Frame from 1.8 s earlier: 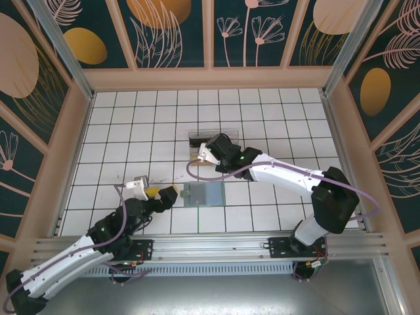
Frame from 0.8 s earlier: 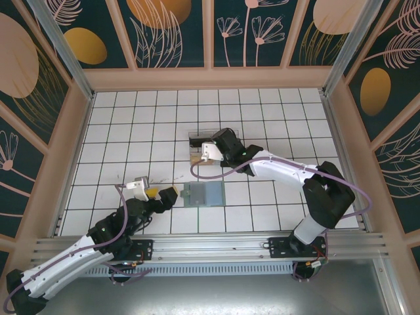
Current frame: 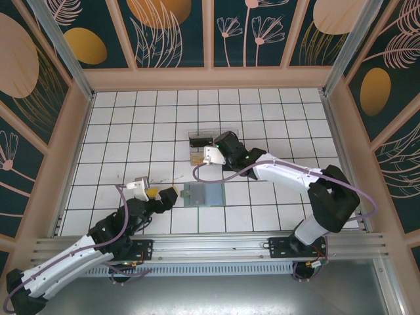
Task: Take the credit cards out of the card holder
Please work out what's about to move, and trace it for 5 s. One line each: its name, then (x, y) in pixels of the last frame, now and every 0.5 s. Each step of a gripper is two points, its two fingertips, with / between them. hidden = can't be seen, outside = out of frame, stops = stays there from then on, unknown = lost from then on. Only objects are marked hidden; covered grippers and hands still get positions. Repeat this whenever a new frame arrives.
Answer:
robot's left gripper: (157, 189)/(174, 187) (157, 189)/(174, 187) (157, 189)/(174, 188) (157, 189)/(174, 188) (157, 190)/(175, 188) (165, 196)/(178, 194) (183, 196)/(191, 194) (190, 197)/(197, 196) (205, 192)/(212, 192) (200, 186)/(204, 186) (189, 189)/(189, 189)
robot's right gripper: (227, 151)/(227, 151) (227, 151)/(227, 151) (227, 151)/(227, 150) (228, 147)/(229, 141) (227, 141)/(230, 136) (228, 171)/(232, 168) (227, 192)/(228, 191) (225, 193)/(226, 193) (224, 192)/(225, 192) (225, 191)/(227, 191) (210, 185)/(211, 185)

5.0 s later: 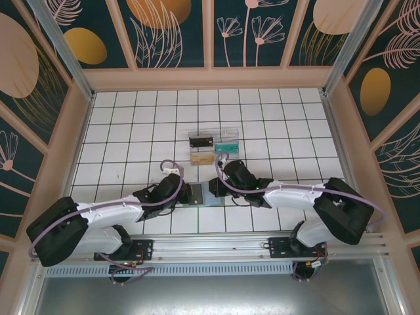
black credit card: (196, 194) (196, 194) (196, 194) (196, 194) (198, 194) (200, 193) (205, 191) (213, 189) (220, 170) hidden hidden
robot's left gripper: (189, 189)/(189, 189) (187, 192)/(188, 192) (188, 192)/(188, 192) (188, 192)/(189, 192) (188, 192)/(188, 191) (188, 191)/(189, 191) (188, 191)/(189, 191) (188, 191)/(189, 191) (185, 188)/(189, 188) (160, 184)/(177, 181) (153, 188)/(169, 183)
robot's right gripper: (210, 185)/(212, 184) (202, 190)/(204, 190) (202, 193)/(205, 193) (203, 193)/(204, 193) (207, 192)/(207, 192) (205, 191)/(208, 192) (207, 192)/(207, 192) (218, 190)/(218, 190) (227, 171)/(227, 171) (213, 154)/(213, 154) (204, 148)/(204, 147)

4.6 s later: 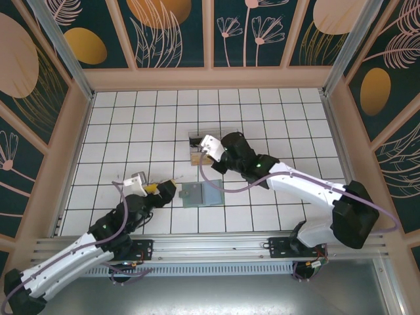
robot's left gripper: (157, 185)/(173, 181) (153, 188)/(169, 183) (152, 188)/(169, 183) (152, 188)/(169, 183) (152, 188)/(169, 183) (155, 190)/(171, 185) (173, 200)/(181, 198) (184, 198)/(189, 197) (186, 198)/(191, 197) (186, 199)/(191, 198) (188, 198)/(198, 197)
robot's right gripper: (210, 152)/(211, 152) (203, 146)/(203, 146) (202, 146)/(202, 146) (204, 144)/(204, 144) (204, 141)/(204, 137) (205, 136)/(206, 132) (216, 169)/(219, 166) (223, 190)/(225, 190) (221, 191)/(223, 191) stops

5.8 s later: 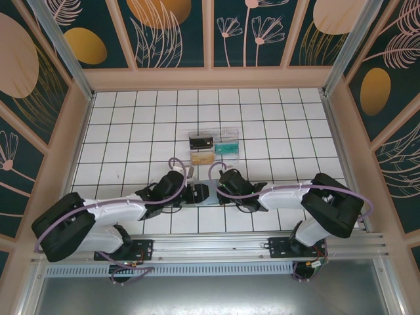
robot's left gripper: (197, 191)/(209, 190) (208, 192)/(215, 192) (190, 189)/(191, 189) (192, 193)/(192, 193) (191, 193)/(192, 193) (190, 195)/(190, 195) stops
robot's right gripper: (220, 191)/(221, 191) (226, 189)/(227, 189) (216, 186)/(218, 186) (205, 189)/(208, 189) (203, 191)/(205, 191) (203, 192)/(206, 192) (204, 192)/(205, 192) (210, 190)/(210, 190) (208, 191)/(208, 191) (204, 191)/(204, 191) (204, 193)/(205, 193)

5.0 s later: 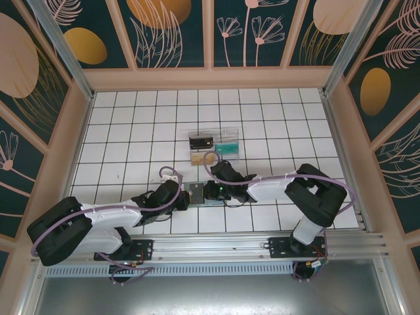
black credit card: (197, 194) (196, 194) (197, 193) (197, 193) (198, 193) (198, 192) (198, 192) (199, 192) (201, 192) (203, 191) (206, 191)

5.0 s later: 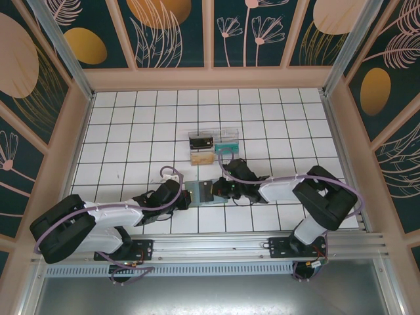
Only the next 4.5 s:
black credit card: (206, 191) (219, 185) (212, 154) hidden hidden hidden hidden hidden (202, 140) (202, 140)
robot's left gripper: (189, 196)/(189, 196) (189, 197)/(189, 197) (173, 188)/(190, 186) (156, 186)/(174, 182) (151, 188)/(169, 183) (150, 189)/(168, 183) (150, 190)/(168, 184) (150, 190)/(168, 184) (153, 191)/(171, 186) (170, 195)/(182, 193)
robot's right gripper: (213, 190)/(213, 190) (223, 184)/(223, 184) (217, 155)/(217, 155) (206, 144)/(206, 144) (203, 146)/(203, 146) (202, 142)/(202, 142) (203, 144)/(203, 142) (204, 136)/(205, 130) (203, 133)/(206, 128) (221, 171)/(225, 169)

